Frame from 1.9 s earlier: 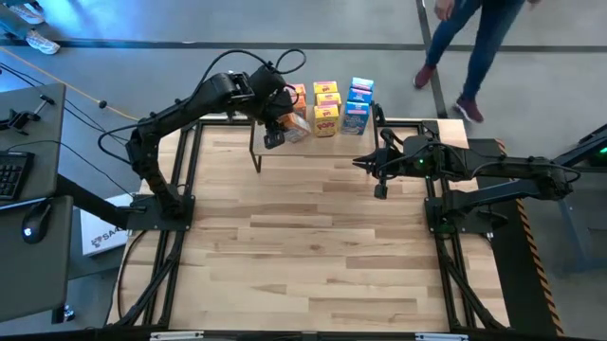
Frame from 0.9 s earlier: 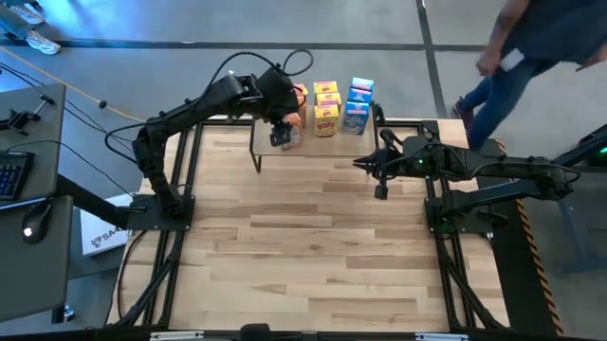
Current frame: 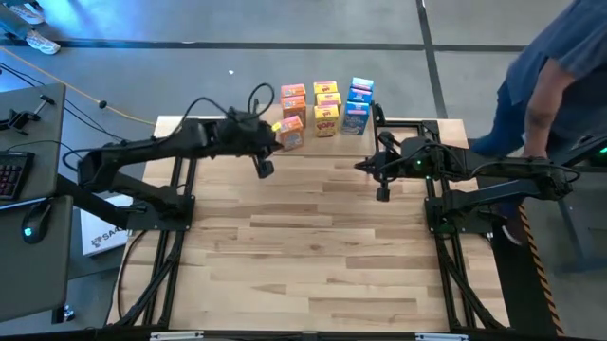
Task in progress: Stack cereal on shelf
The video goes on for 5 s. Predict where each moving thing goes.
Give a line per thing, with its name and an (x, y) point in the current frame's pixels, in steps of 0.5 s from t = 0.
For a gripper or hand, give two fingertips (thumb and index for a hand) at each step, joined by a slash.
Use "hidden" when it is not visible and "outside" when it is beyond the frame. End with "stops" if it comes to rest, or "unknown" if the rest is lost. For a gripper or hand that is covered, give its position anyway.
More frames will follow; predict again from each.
hand on the right: (541, 170)/(529, 174) (506, 180)/(492, 173) (560, 262)/(547, 254) (528, 302)/(516, 293) (537, 330)/(525, 313) outside outside outside outside outside outside
robot's left gripper: (282, 145)/(282, 145) (288, 143)/(288, 143) (292, 138)/(292, 138) (291, 132)/(291, 132) (296, 132)/(296, 132) (300, 132)/(300, 132) (294, 131)/(294, 131) (273, 149)/(273, 149) (261, 169)/(261, 169) (252, 176)/(252, 177) (245, 178)/(245, 178)
robot's right gripper: (355, 166)/(355, 166) (343, 178)/(343, 178) (340, 180)/(340, 180) (340, 180)/(340, 180) (339, 182)/(339, 182) (339, 183)/(339, 183) (340, 190)/(340, 190) (337, 189)/(337, 189) (355, 185)/(355, 185) (376, 183)/(376, 183) (386, 180)/(386, 180)

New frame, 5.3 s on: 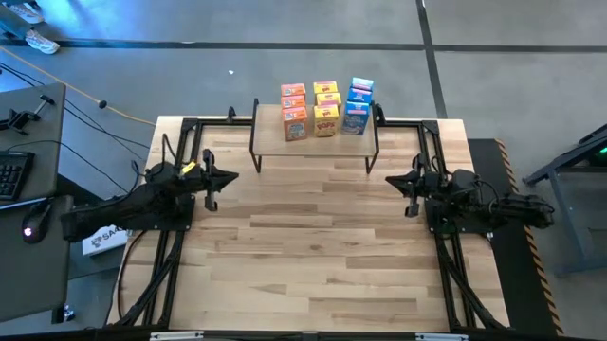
hand on the left: outside outside outside outside outside outside outside (5, 250)/(20, 232) (13, 226)/(30, 209) stops
robot's left gripper: (240, 175)/(240, 176) (238, 173)/(238, 173) (237, 166)/(237, 166) (239, 167)/(239, 167) (237, 164)/(237, 164) (235, 164)/(235, 164) (236, 164)/(236, 164) (239, 169)/(239, 169) stops
robot's right gripper: (386, 178)/(386, 178) (385, 170)/(385, 170) (386, 166)/(386, 166) stops

